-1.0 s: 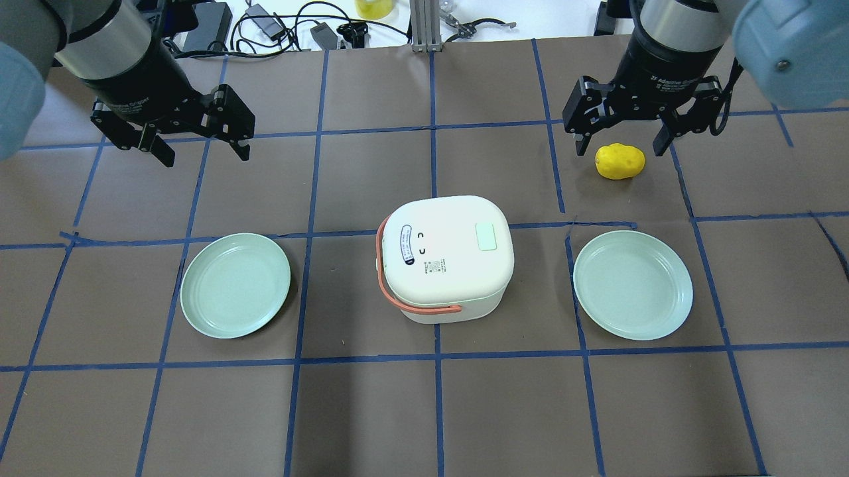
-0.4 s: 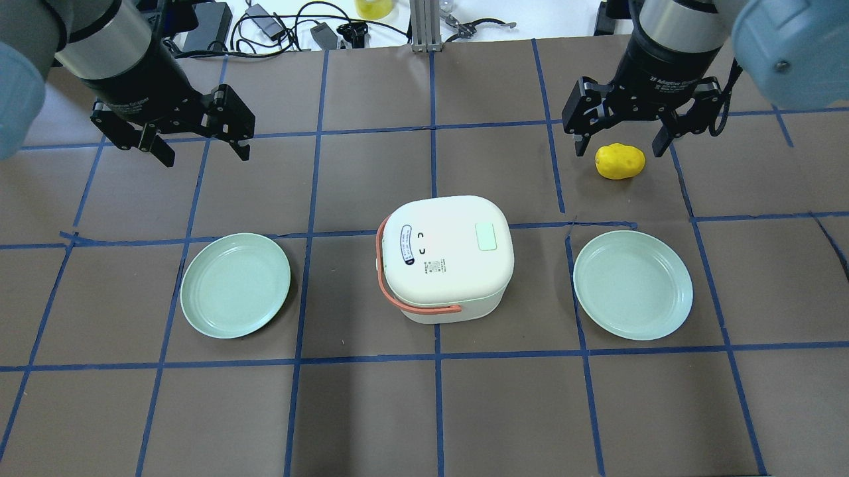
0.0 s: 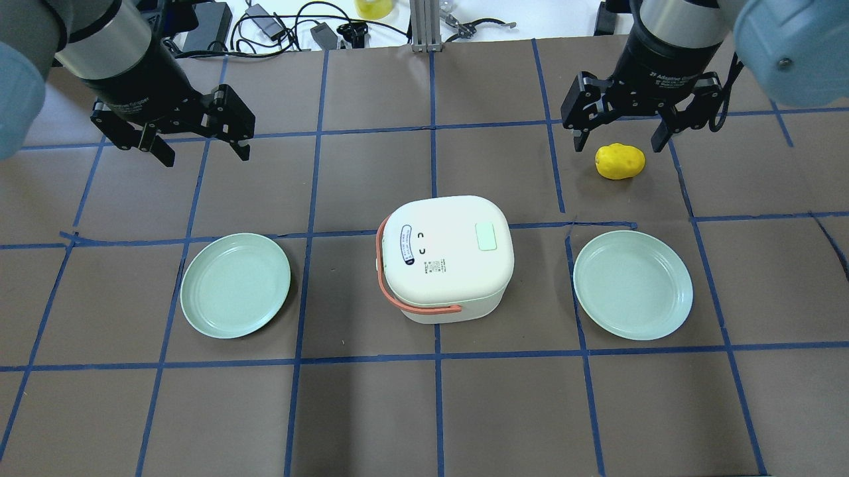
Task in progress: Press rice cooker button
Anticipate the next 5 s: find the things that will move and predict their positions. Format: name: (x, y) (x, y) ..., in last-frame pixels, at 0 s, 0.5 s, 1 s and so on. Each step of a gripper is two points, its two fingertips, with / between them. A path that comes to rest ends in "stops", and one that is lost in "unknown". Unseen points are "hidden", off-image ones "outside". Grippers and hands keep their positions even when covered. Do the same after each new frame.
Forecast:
robot's right gripper: (581, 145)/(653, 146) (581, 144)/(653, 145) (579, 149)/(650, 150) (572, 166)/(606, 167) (542, 203)/(542, 203) (501, 221)/(501, 221) (496, 236)/(496, 236) (491, 238)/(492, 238) stops

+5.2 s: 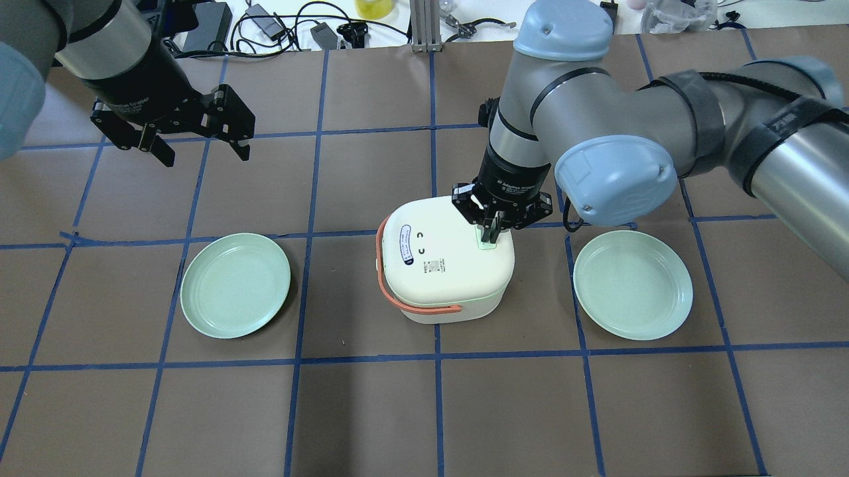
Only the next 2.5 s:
white rice cooker lid: (448, 246) (420, 231) (391, 224) stops
robot's right gripper: (486, 229)/(491, 229) (473, 164)/(528, 174) (507, 130)/(575, 139) (536, 134)/(605, 136) (578, 140)/(649, 139) (583, 144)/(655, 144)

